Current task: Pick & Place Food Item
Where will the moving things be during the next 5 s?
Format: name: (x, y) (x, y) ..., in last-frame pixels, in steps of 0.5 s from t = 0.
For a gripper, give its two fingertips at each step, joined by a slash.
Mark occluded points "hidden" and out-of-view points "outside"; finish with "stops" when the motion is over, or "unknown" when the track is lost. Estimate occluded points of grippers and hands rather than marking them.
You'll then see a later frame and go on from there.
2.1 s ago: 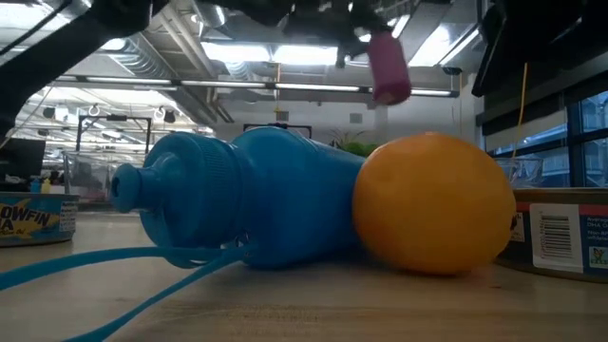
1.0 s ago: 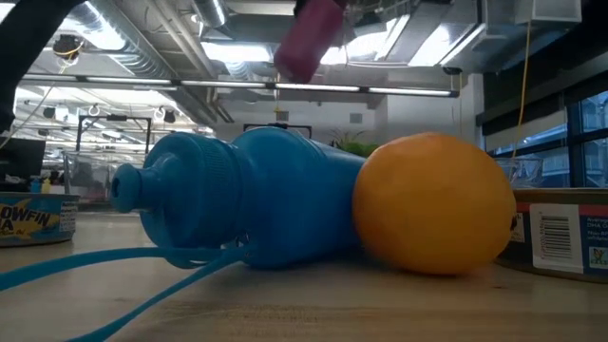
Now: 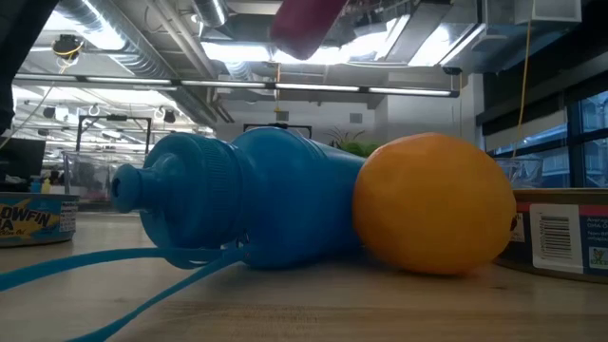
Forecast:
pink water bottle: (311, 10) (285, 2) (293, 1) (302, 0) (304, 0) (304, 1) (302, 1) (300, 2) (301, 3) (306, 6) (369, 33)

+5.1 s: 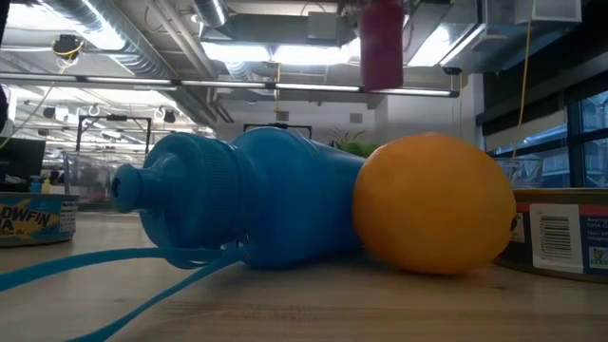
pink water bottle: (382, 38) (414, 70) (457, 97) (471, 123) (479, 147) (486, 171) stops
robot's left gripper: outside outside outside outside outside outside outside outside outside (197, 8)/outside (202, 39)/(174, 59)
robot's right gripper: outside (398, 19)/(404, 18) (440, 49)/(446, 48) (465, 88)/(471, 88) (465, 114)/(471, 114) (469, 129)/(476, 129) (469, 132)/(476, 131) (461, 129)/(482, 129) (436, 81)/(457, 83) (381, 25)/(386, 41) (384, 15)/(390, 30)

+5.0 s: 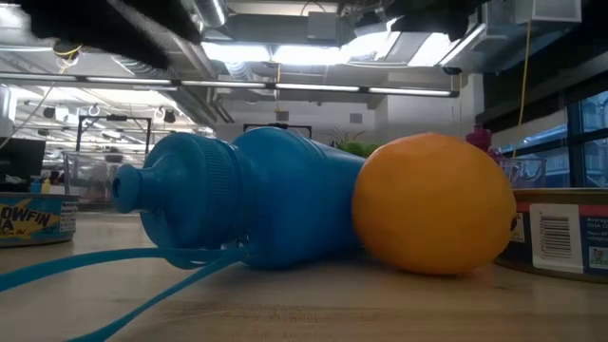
blue water bottle: (255, 199) (255, 199) (255, 199) (271, 198) (317, 199) (368, 202) (355, 201) (338, 201) (347, 201) (356, 201) (365, 201)
orange: (434, 204) (434, 204) (434, 204) (434, 204) (465, 204) (519, 206) (541, 208) stops
robot's left gripper: (202, 39)/(174, 59) (201, 7)/outside (158, 111)/(175, 26) (213, 156)/(247, 109) (231, 129)/(210, 126) (367, 104)/(342, 128) (369, 68)/(327, 102) (339, 51)/(256, 104) (323, 137)/(233, 189) (385, 124)/(319, 174) (393, 137)/(324, 186)
robot's right gripper: (384, 15)/(390, 30) (393, 2)/(399, 19) (396, 11)/(406, 24) (396, 13)/(406, 24) (397, 17)/(406, 27) stops

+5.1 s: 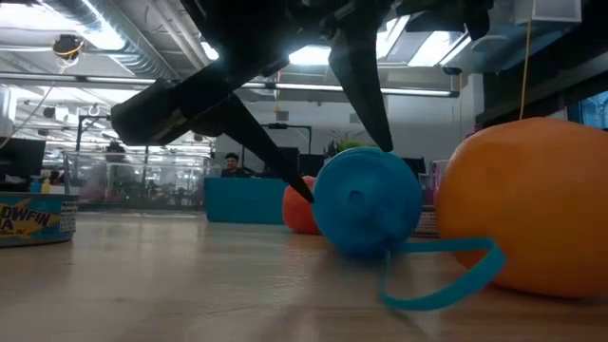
blue water bottle: (367, 201) (364, 202) (361, 203) (362, 196) (379, 93) (434, 14) (397, 6) (336, 13) (329, 10) (337, 16) (341, 17)
robot's left gripper: (391, 141)/(320, 190) (414, 181)/(336, 231) (420, 199)/(348, 245) (410, 199)/(357, 234) (433, 91)/(390, 136) outside outside outside outside outside outside
robot's right gripper: (396, 14)/(405, 30) (396, 15)/(405, 30) (398, 22)/(407, 37) (398, 22)/(407, 36) (398, 23)/(408, 37) (398, 18)/(407, 32) outside outside outside outside outside

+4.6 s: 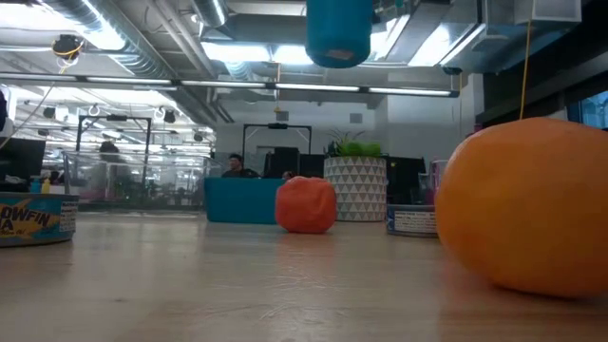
blue water bottle: (339, 17) (341, 17) (343, 17) (342, 20) (346, 28) (378, 42) (411, 57) (445, 82) (468, 103) (487, 132) (499, 156)
robot's right gripper: outside outside outside outside outside outside (392, 7)/(397, 9) (423, 43)/(429, 43) (448, 60)/(455, 60) (465, 85)/(472, 85) (481, 111)/(488, 111)

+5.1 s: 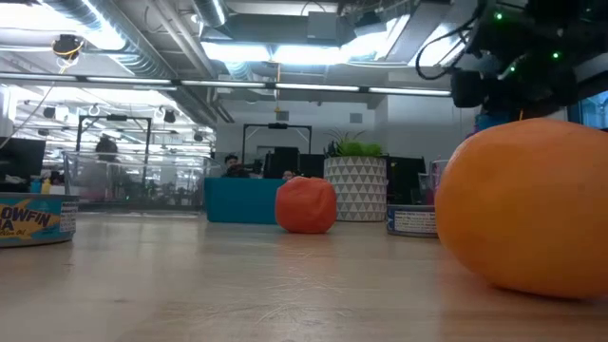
small red-orange fruit: (306, 205) (306, 205) (306, 205) (306, 205) (306, 205) (306, 205) (303, 205) (297, 204) (291, 204) (277, 191) (252, 162)
robot's left gripper: outside outside outside outside (197, 38)/(166, 43) (177, 6)/(155, 4) (153, 2)/outside (153, 1)/outside (148, 6)/outside stops
robot's right gripper: (483, 114)/(490, 114) (478, 118)/(495, 118) (456, 74)/(480, 73) (377, 33)/(389, 43) (335, 108)/(343, 119) (298, 162)/(307, 166) (299, 184)/(308, 189) (275, 145)/(280, 151) (291, 142)/(298, 156) (279, 199)/(298, 204) (260, 178)/(276, 185)

